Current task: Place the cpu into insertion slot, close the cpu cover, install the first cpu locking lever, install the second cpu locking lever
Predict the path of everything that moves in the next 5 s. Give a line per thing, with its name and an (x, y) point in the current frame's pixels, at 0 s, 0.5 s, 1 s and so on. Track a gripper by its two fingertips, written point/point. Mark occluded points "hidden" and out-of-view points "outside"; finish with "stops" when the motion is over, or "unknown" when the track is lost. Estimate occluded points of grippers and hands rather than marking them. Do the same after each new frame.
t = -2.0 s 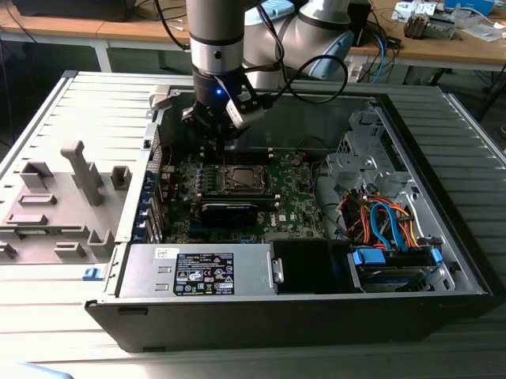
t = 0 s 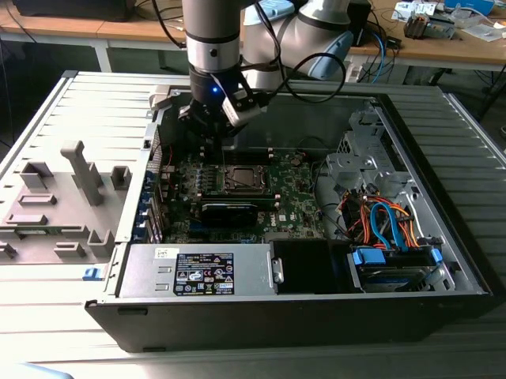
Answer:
gripper: (218, 151)/(218, 151) (217, 148)/(217, 148) (217, 144)/(217, 144) (220, 144)/(219, 144) (220, 144)/(220, 144) (220, 143)/(220, 143) (220, 142)/(220, 142) (220, 140)/(220, 140) stops

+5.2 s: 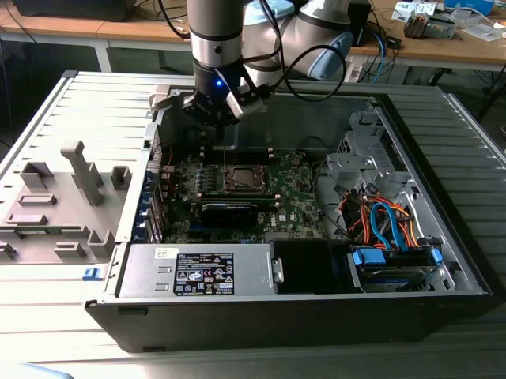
metal cpu locking lever: (224, 156) (224, 156) (225, 156) (225, 156) (225, 156) (228, 155) (238, 158) stops

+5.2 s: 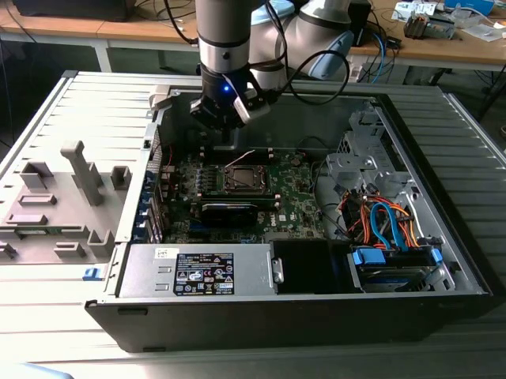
gripper: (226, 141)/(226, 141) (226, 141)/(226, 141) (226, 142)/(226, 142) (227, 144)/(226, 144) (227, 148)/(227, 148) (229, 150)/(229, 150) (230, 153)/(230, 153) (230, 155)/(230, 155) (230, 156)/(230, 156) stops

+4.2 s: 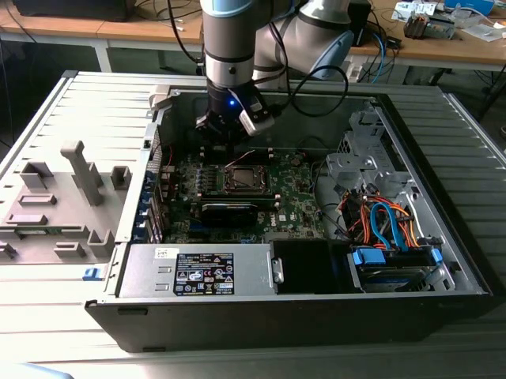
gripper: (230, 157)/(230, 157) (230, 158)/(230, 158) (230, 160)/(230, 160) (232, 160)/(231, 160) (233, 160)/(232, 160) (235, 161)/(235, 161) (238, 162)/(237, 162) (240, 163)/(239, 163) (242, 164)/(241, 164) (243, 164)/(243, 164) (246, 165)/(246, 165)

